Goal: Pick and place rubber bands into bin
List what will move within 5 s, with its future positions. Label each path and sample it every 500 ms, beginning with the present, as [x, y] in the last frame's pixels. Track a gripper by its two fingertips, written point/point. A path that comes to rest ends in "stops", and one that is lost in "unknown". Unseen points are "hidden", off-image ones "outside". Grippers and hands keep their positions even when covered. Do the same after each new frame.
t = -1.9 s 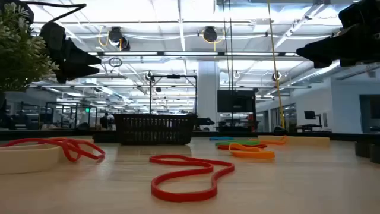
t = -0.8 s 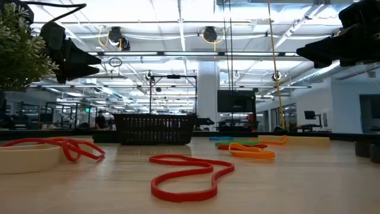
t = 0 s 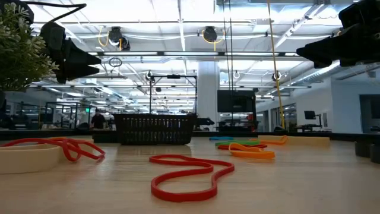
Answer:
robot's left gripper: [99, 71]/[101, 62] [99, 71]/[101, 62] [99, 71]/[101, 62] [99, 71]/[101, 62] [99, 71]/[101, 62] [100, 70]/[101, 61] [100, 69]/[101, 58] [99, 70]/[101, 59] [101, 70]/[99, 59] [108, 64]/[109, 54] [117, 94]/[120, 92]
robot's right gripper: [305, 60]/[298, 62] [305, 60]/[298, 62] [305, 60]/[298, 62] [303, 51]/[296, 55] [302, 39]/[295, 44] [302, 40]/[295, 47] [300, 51]/[294, 56] [296, 58]/[292, 63] [295, 59]/[291, 64] [289, 65]/[288, 69] [289, 66]/[288, 69]

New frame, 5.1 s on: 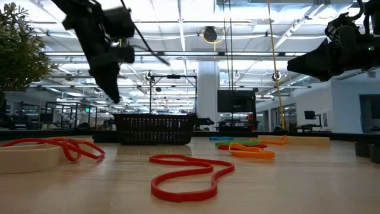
black rubber band: [109, 137] [109, 137] [109, 137] [109, 137] [109, 137] [109, 132] [116, 100] [134, 76] [142, 89] [149, 109] hidden
robot's left gripper: [117, 104]/[118, 103] [112, 117]/[112, 116] [109, 132]/[109, 133] [106, 143]/[104, 146] [108, 144]/[108, 145] [104, 137]/[104, 137] [116, 86]/[116, 86] [146, 38]/[146, 38] [159, 72]/[159, 72] [158, 108]/[157, 108] [158, 111]/[158, 112]

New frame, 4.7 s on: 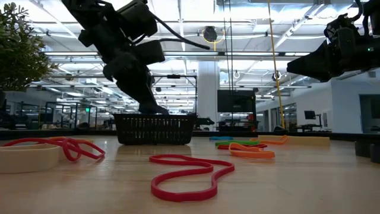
robot's left gripper: [158, 111]/[157, 111] [158, 112]/[158, 112] [144, 93]/[143, 93] [132, 69]/[132, 69] [132, 69]/[131, 69] [133, 68]/[132, 68] [133, 69]/[132, 68] [115, 82]/[117, 82] [94, 99]/[93, 100] [78, 107]/[73, 109] [75, 116]/[70, 117]

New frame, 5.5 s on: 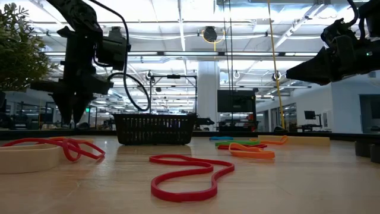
orange rubber band: [61, 140] [61, 140] [60, 140] [60, 140] [60, 139] [61, 136] [87, 108] [142, 74] [161, 84] [157, 106] [154, 115]
robot's left gripper: [75, 123]/[66, 124] [74, 124]/[64, 124] [68, 135]/[57, 135] [62, 141]/[50, 142] [58, 143]/[57, 143] [66, 131]/[66, 131] [95, 99]/[95, 99] [150, 65]/[150, 65] [164, 81]/[164, 81] [155, 102]/[155, 102] [152, 114]/[152, 114]

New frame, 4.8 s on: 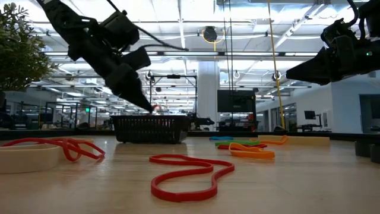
robot's left gripper: [153, 111]/[153, 111] [150, 118]/[150, 118] [151, 117]/[151, 117] [162, 106]/[162, 106] [163, 104]/[163, 104] [164, 104]/[163, 103] [162, 105]/[163, 105] [162, 105]/[163, 105] [162, 105]/[163, 105] [162, 105]/[163, 105] [164, 99]/[163, 101]

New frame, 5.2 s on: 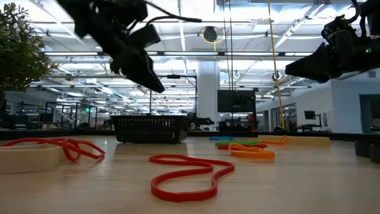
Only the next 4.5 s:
wide beige rubber band: [40, 156] [40, 156] [40, 156] [43, 154] [57, 144] [71, 135] [86, 123] [107, 107] [128, 91] [137, 62]
red rubber band: [58, 148] [58, 148] [58, 148] [60, 147] [70, 143] [79, 138] [89, 135] [102, 139] [114, 143] [116, 143]
robot's left gripper: [164, 90]/[162, 91] [131, 74]/[123, 73] [113, 94]/[99, 93] [102, 124]/[86, 127] [91, 151]/[74, 154] [95, 145]/[94, 145] [113, 84]/[112, 84] [121, 66]/[121, 66] [137, 60]/[137, 60] [146, 33]/[146, 33]

